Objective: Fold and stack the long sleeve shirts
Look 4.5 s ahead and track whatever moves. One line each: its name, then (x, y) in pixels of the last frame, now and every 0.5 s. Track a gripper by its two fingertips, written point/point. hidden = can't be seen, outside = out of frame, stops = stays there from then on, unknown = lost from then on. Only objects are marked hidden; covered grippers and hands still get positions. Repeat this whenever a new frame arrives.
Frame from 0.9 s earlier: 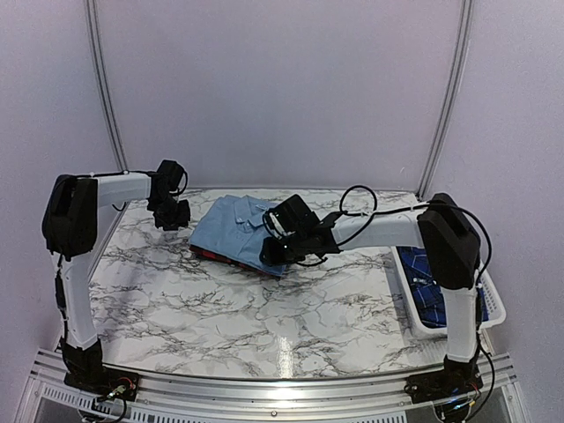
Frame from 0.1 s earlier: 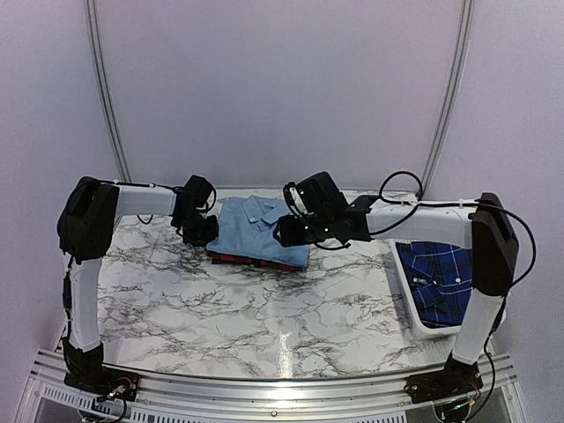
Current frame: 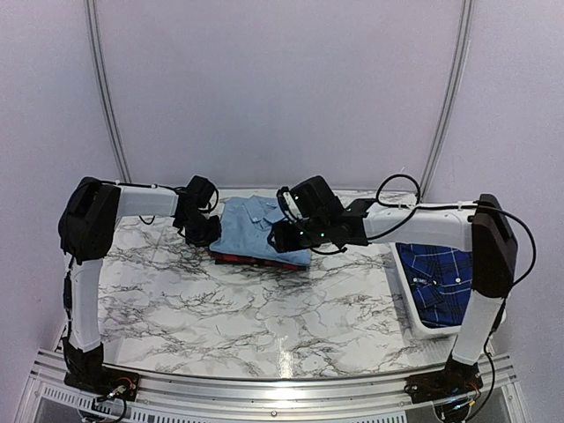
light blue folded shirt: (262, 231) (275, 226) (288, 220) (284, 202) (281, 194) stops
red and black plaid folded shirt: (261, 241) (274, 236) (286, 231) (282, 215) (280, 207) stops
robot's left gripper: (212, 245)/(219, 243) (236, 241)/(243, 238) (222, 238)/(233, 234) (204, 228)/(215, 223) (201, 230)/(213, 225) (203, 228)/(216, 223) (214, 216)/(240, 210) (199, 208)/(229, 203) (177, 213)/(208, 209) (174, 212)/(206, 208)
robot's right gripper: (268, 241)/(284, 239) (259, 278)/(275, 275) (276, 262)/(293, 262) (276, 235)/(292, 236) (270, 225)/(286, 227) (266, 224)/(284, 226) (283, 215)/(310, 217) (323, 196)/(355, 198) (358, 194)/(392, 198) (367, 194)/(401, 201)

